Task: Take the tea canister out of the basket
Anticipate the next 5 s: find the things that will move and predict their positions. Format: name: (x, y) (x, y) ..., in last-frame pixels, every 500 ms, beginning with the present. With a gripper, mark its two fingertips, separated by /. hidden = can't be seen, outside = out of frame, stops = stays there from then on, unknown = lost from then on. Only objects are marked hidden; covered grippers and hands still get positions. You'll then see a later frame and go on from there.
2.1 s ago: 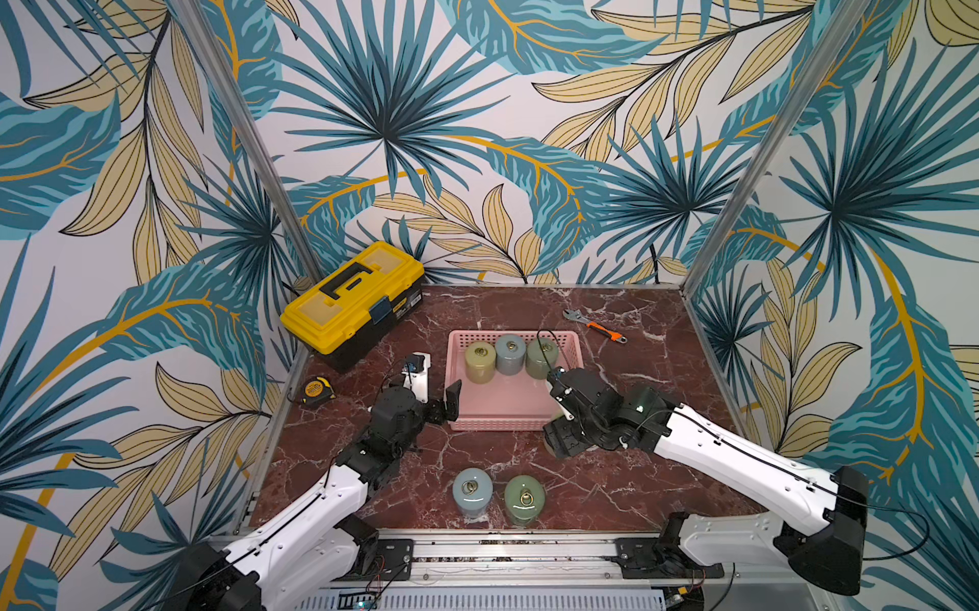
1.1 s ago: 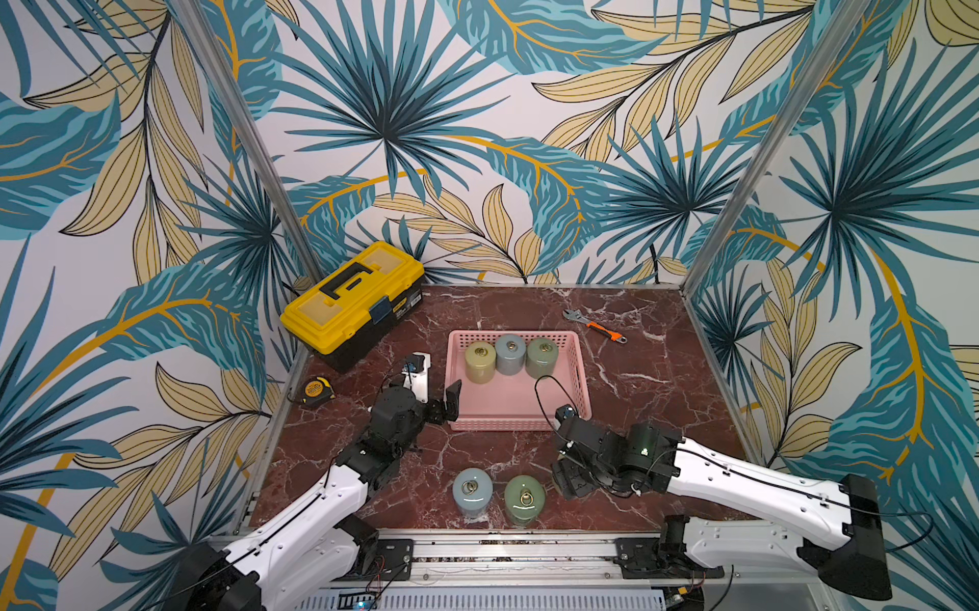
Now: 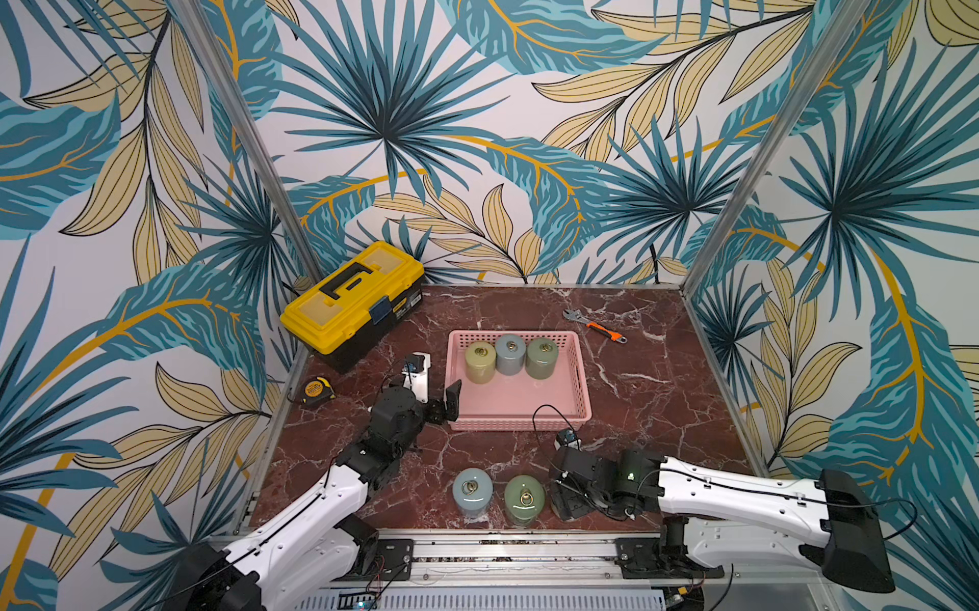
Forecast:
left gripper: (460, 382)/(454, 412) (460, 382)/(454, 412) (460, 382)/(454, 412) (469, 377)/(462, 407) (478, 371)/(470, 401) (486, 364)/(477, 393) (494, 353)/(485, 382) stops
right gripper: (551, 493)/(561, 519) (549, 495)/(560, 521) (548, 492)/(558, 522) (555, 457)/(564, 487) (563, 423)/(570, 452) (565, 400)/(573, 428) (560, 396)/(572, 422) stops

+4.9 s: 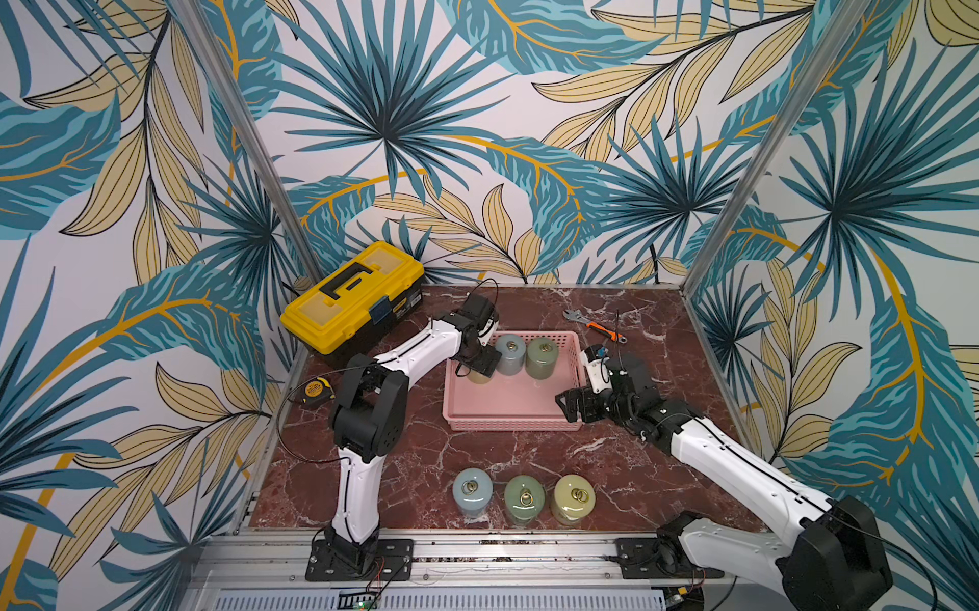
yellow-green tea canister: (480, 362) (480, 362) (478, 360) (477, 359) (488, 374) (501, 394) (513, 423) (520, 437) (521, 445) stops
left gripper: (499, 354)/(488, 377) (499, 353)/(488, 376) (498, 351)/(486, 376) (498, 353)/(486, 379) (507, 374)/(493, 401) (519, 398)/(501, 426) (533, 434)/(513, 459) (541, 445)/(521, 470) (544, 451)/(526, 475) stops

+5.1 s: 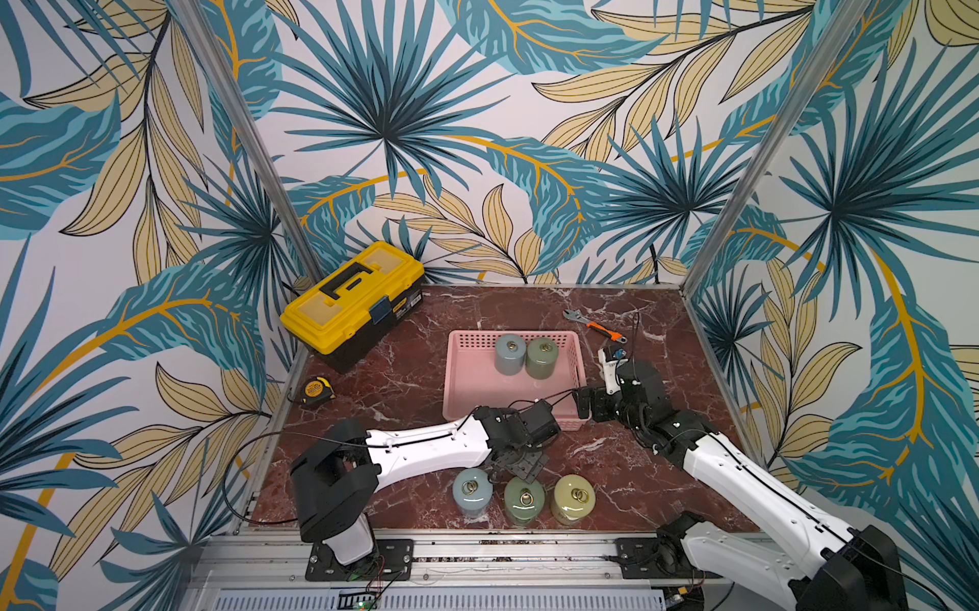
left gripper: (545, 457)/(528, 478) (546, 457)/(528, 480) (550, 458)/(532, 483) (556, 444)/(540, 471) (534, 408)/(519, 438) (488, 377)/(480, 409) (476, 385)/(467, 422) (470, 379)/(462, 417) stops
right gripper: (574, 391)/(581, 419) (574, 391)/(581, 419) (574, 391)/(581, 419) (569, 392)/(580, 420) (557, 385)/(569, 412) (548, 376)/(561, 400) (541, 360)/(552, 385) (531, 353)/(543, 377) (526, 350)/(537, 374) stops

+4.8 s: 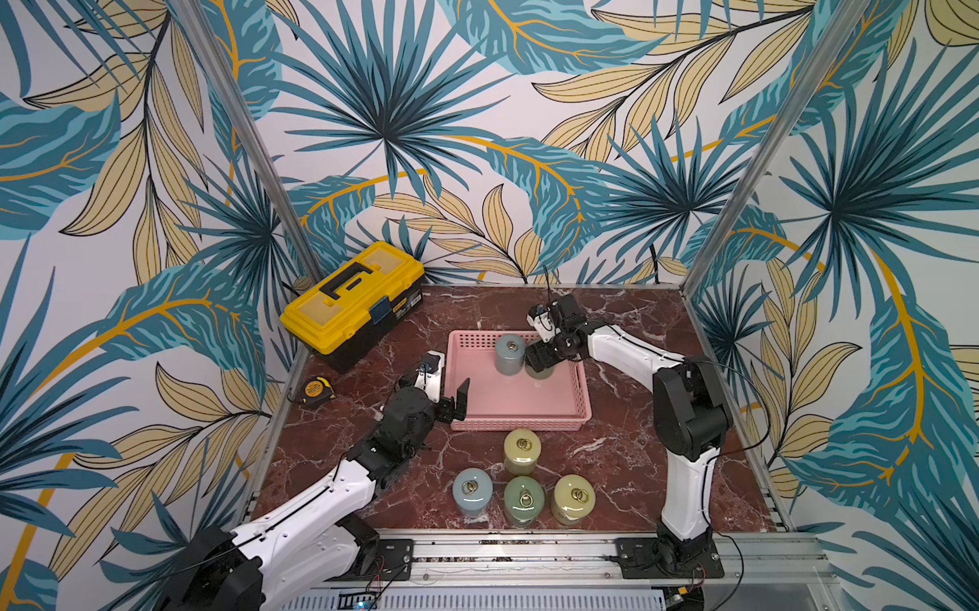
dark green tea canister: (541, 357) (543, 361) (548, 359) (554, 359) (559, 365) (563, 382) (566, 405) (568, 421) (570, 436) (570, 446) (569, 451)
right gripper: (525, 348)/(535, 373) (527, 351)/(538, 374) (533, 348)/(544, 371) (539, 347)/(549, 372) (545, 353)/(554, 379) (549, 373)/(561, 400) (551, 400)/(564, 427) (552, 417)/(565, 445) (553, 433)/(566, 460) (552, 442)/(565, 469) (549, 443)/(561, 470)

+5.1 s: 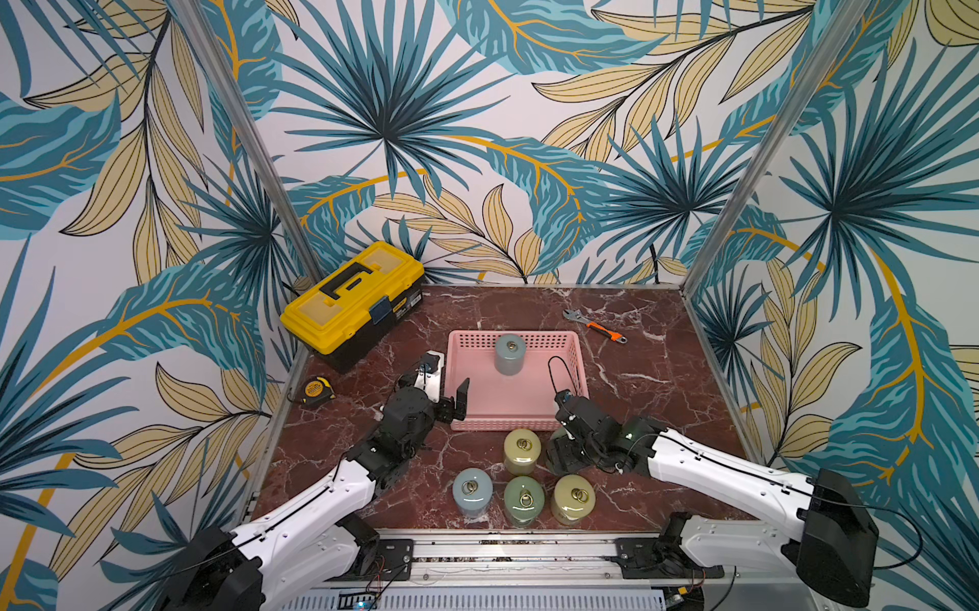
left gripper: (470, 379)/(462, 417) (470, 379)/(462, 417) (470, 379)/(462, 417) (470, 379)/(462, 417) (473, 383)/(464, 421) (486, 379)/(473, 416) (500, 369)/(485, 404) (511, 357)/(499, 389) (521, 346)/(512, 375) (529, 344)/(520, 371) (532, 347)/(523, 371)
right gripper: (548, 443)/(561, 470) (546, 446)/(559, 473) (546, 446)/(558, 474) (544, 445)/(556, 475) (545, 438)/(555, 470) (554, 417)/(562, 447) (561, 400)/(568, 429) (562, 395)/(570, 425) stops

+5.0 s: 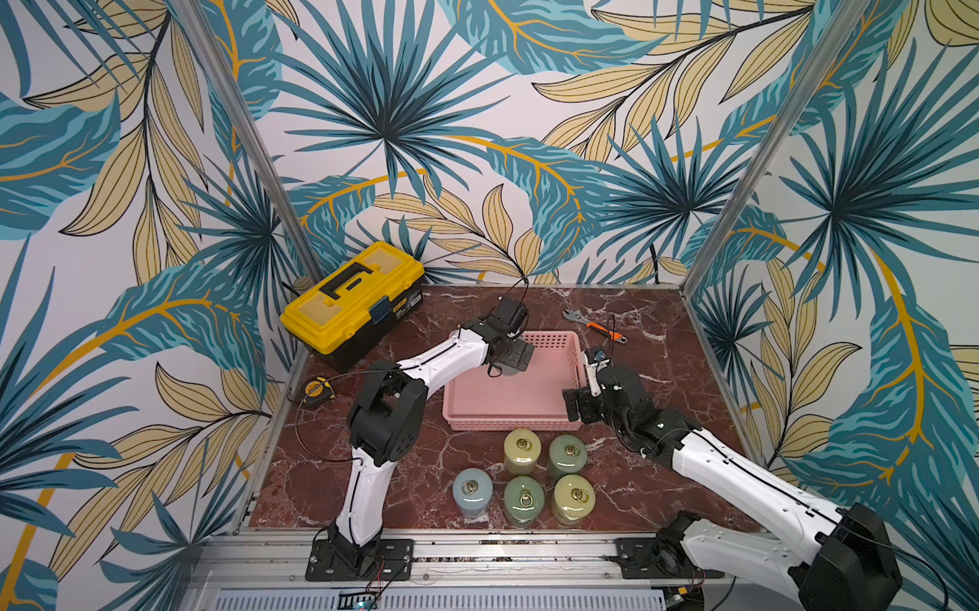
blue-grey tea canister: (509, 354) (509, 354) (509, 354) (509, 354) (511, 349) (508, 352) (503, 365) (496, 383) (489, 405) (483, 424) (480, 432)
left gripper: (532, 347)/(523, 371) (535, 345)/(525, 368) (534, 347)/(523, 370) (533, 346)/(523, 369) (534, 338)/(524, 362) (531, 340)/(522, 367) (527, 354)/(516, 381) (522, 374)/(509, 403) (512, 397)/(499, 428) (505, 415)/(491, 446) (502, 422)/(488, 454)

